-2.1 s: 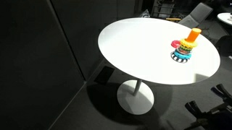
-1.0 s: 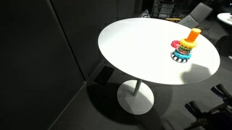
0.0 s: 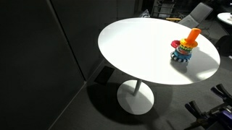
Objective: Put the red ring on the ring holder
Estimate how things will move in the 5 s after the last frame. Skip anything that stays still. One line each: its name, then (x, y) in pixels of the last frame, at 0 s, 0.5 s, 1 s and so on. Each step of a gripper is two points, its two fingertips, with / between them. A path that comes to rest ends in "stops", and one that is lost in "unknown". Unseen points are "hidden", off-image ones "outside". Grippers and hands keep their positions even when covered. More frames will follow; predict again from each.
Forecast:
gripper: outside outside outside/(227, 10) outside/(227, 10) outside/(213, 14) (215, 26)/(199, 24) (209, 38)/(193, 35) (204, 44)/(190, 42) (198, 45)/(184, 43) (194, 45)/(181, 43) (194, 46)/(182, 44)

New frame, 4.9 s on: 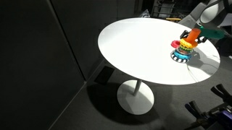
red ring: (177, 44) (181, 44) (184, 41) (188, 35) (194, 28) (200, 21) (205, 20) (208, 22) (207, 25) (205, 27) (204, 28)
gripper: (194, 46)/(181, 44) (191, 46)/(185, 45) (191, 44)/(186, 43) (194, 36)/(189, 35) (201, 26)/(196, 26) (208, 21)/(202, 21) (214, 21)/(207, 21) (218, 25)/(212, 25) (217, 29)/(211, 29) (213, 29)/(207, 30) (212, 30)/(206, 30)

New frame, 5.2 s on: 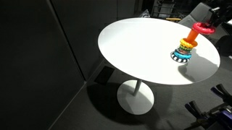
red ring: (203, 29) (199, 32) (201, 32) (200, 32) (198, 31) (198, 31) stops
gripper: (212, 30)/(205, 30) (217, 30)/(202, 31) (219, 29)/(202, 30) (218, 29)/(202, 30) (218, 29)/(201, 30) (216, 30)/(199, 30) (214, 30)/(198, 30) (213, 28)/(197, 28) (211, 28)/(195, 28) (209, 29)/(193, 28) (211, 27)/(194, 26)

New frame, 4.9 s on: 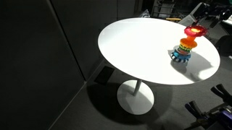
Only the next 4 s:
red ring: (196, 31) (196, 31) (196, 31) (196, 31) (196, 31) (196, 31) (193, 35) (191, 39) (191, 39)
gripper: (211, 28)/(194, 27) (213, 25)/(196, 23) (218, 24)/(200, 22) (227, 22)/(208, 21) (229, 23)/(209, 21) (228, 25)/(209, 24) (227, 28)/(207, 27) stops

